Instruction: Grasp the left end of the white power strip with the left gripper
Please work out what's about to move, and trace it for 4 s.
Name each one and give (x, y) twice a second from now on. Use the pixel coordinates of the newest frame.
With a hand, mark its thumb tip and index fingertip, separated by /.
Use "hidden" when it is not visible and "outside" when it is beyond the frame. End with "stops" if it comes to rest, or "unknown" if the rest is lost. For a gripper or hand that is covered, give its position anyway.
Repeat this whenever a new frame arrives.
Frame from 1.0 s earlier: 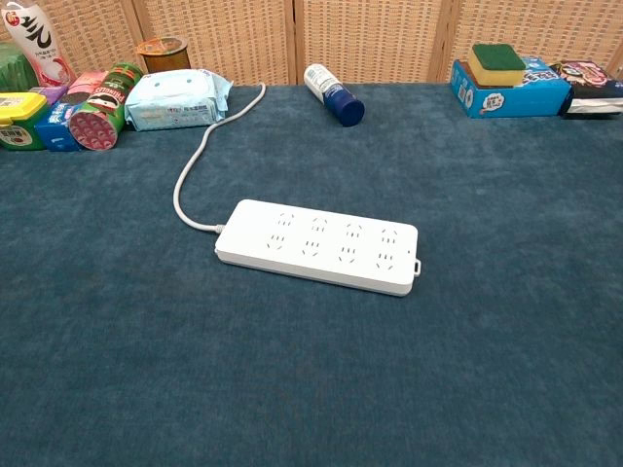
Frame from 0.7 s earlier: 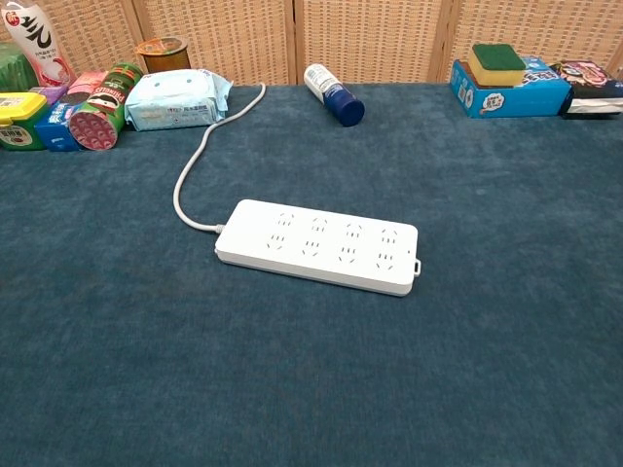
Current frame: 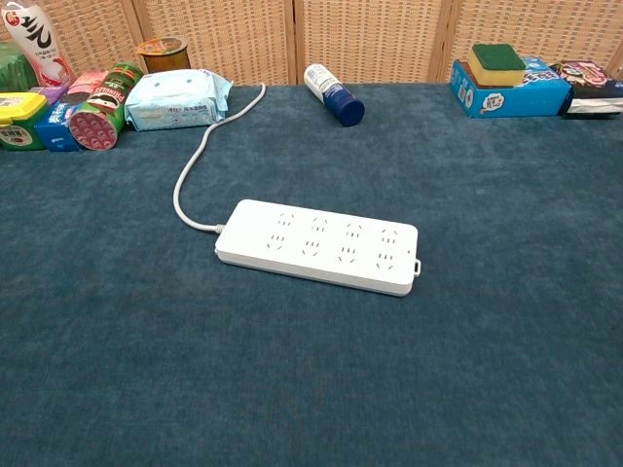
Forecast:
robot hand: outside (66, 173)/(100, 147) (135, 202)/(164, 178) (203, 229)/(225, 209) (224, 236)/(244, 218) (236, 238)/(254, 220) (236, 240)/(254, 223) (237, 244)/(256, 225) (226, 200)/(245, 174)

